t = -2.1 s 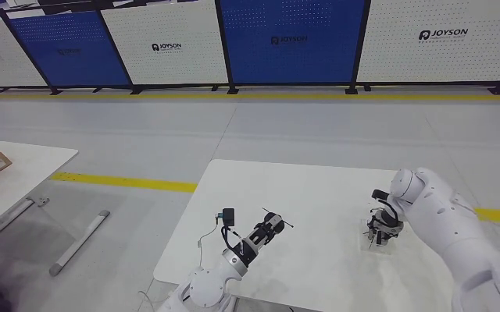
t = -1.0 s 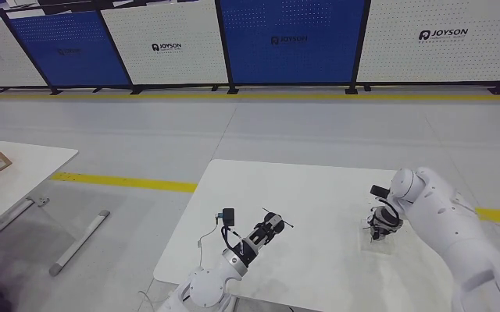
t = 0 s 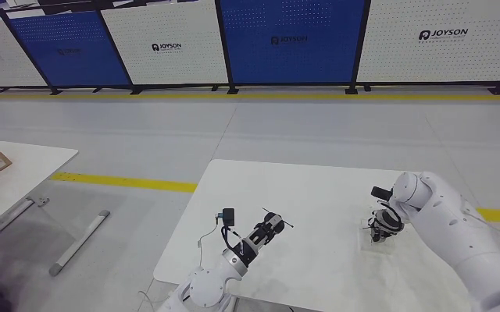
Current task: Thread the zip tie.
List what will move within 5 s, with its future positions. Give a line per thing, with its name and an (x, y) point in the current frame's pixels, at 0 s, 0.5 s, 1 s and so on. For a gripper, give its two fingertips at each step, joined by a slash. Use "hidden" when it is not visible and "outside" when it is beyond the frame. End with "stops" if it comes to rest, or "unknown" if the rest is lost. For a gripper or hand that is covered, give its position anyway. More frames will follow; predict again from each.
black zip tie: (278, 218) (278, 218) (278, 218) (278, 218) (278, 218) (278, 218) (278, 218) (278, 218) (280, 217) (288, 214) (292, 214)
black zip tie: (374, 231) (374, 228) (374, 226) (376, 224) (380, 219) (383, 217) stops
robot's left gripper: (280, 214)/(280, 214) (280, 214)/(280, 214) (280, 214)/(280, 214) (280, 214)/(280, 214) (280, 214)/(280, 214) (280, 214)/(280, 214) (280, 214)/(280, 214) (280, 214)/(280, 214) (280, 214)/(280, 214) (290, 211)/(290, 211) (295, 209)/(295, 209)
robot's right gripper: (371, 237)/(372, 237) (373, 234)/(373, 234) (373, 227)/(374, 227) (373, 229)/(373, 230) (373, 220)/(374, 220) (376, 221)/(376, 221) (373, 221)/(373, 221) (375, 216)/(375, 216) stops

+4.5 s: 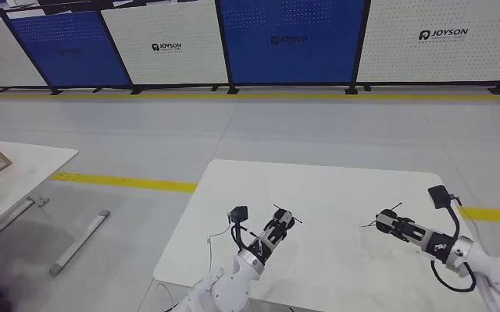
black zip tie: (288, 214) (292, 214) (296, 214) (296, 214) (296, 214) (294, 214) (294, 214) (298, 217) stops
black zip tie: (385, 214) (381, 214) (377, 214) (362, 214) (346, 213) (340, 212) (331, 211) (331, 211) (325, 211) stops
robot's left gripper: (290, 211)/(290, 211) (295, 209)/(295, 209) (298, 210)/(298, 210) (298, 210)/(298, 210) (298, 210)/(298, 210) (296, 211)/(296, 210) (296, 211)/(296, 210) (300, 213)/(301, 213) stops
robot's right gripper: (375, 216)/(375, 216) (375, 216)/(375, 216) (368, 216)/(368, 216) (335, 215)/(335, 215) (335, 215)/(335, 215) (335, 215)/(335, 215) (324, 212)/(324, 213) (324, 212)/(324, 213) (318, 212)/(318, 212) stops

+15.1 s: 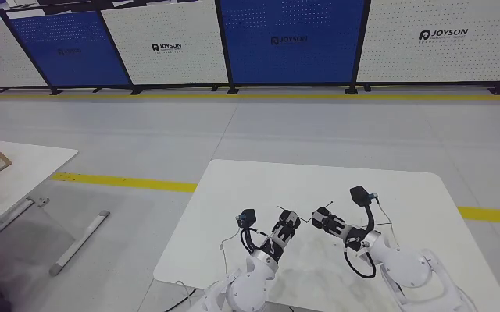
black zip tie: (320, 211) (320, 211) (324, 213) (330, 216) (327, 214) (323, 214) stops
robot's right gripper: (312, 213)/(312, 213) (312, 213)/(312, 213) (319, 213)/(319, 214) (322, 216)/(322, 216) (318, 214)/(318, 215) (315, 214)/(316, 214) (317, 215)/(317, 215) (316, 215)/(317, 215) (314, 215)/(314, 215) stops

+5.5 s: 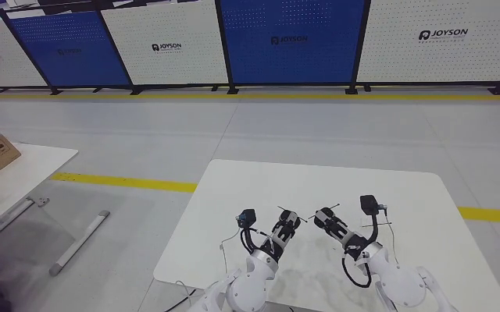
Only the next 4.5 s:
black zip tie: (324, 211) (325, 213) (325, 215) (325, 218) (325, 219) (323, 222) (321, 223) (323, 222) (322, 222) (320, 219)
robot's right gripper: (316, 212)/(316, 212) (316, 212)/(316, 212) (316, 217)/(316, 217) (316, 217)/(317, 217) (319, 218)/(319, 218) (316, 219)/(316, 219) (312, 221)/(312, 221) (314, 220)/(314, 220) (314, 220)/(315, 220) (312, 217)/(312, 217)

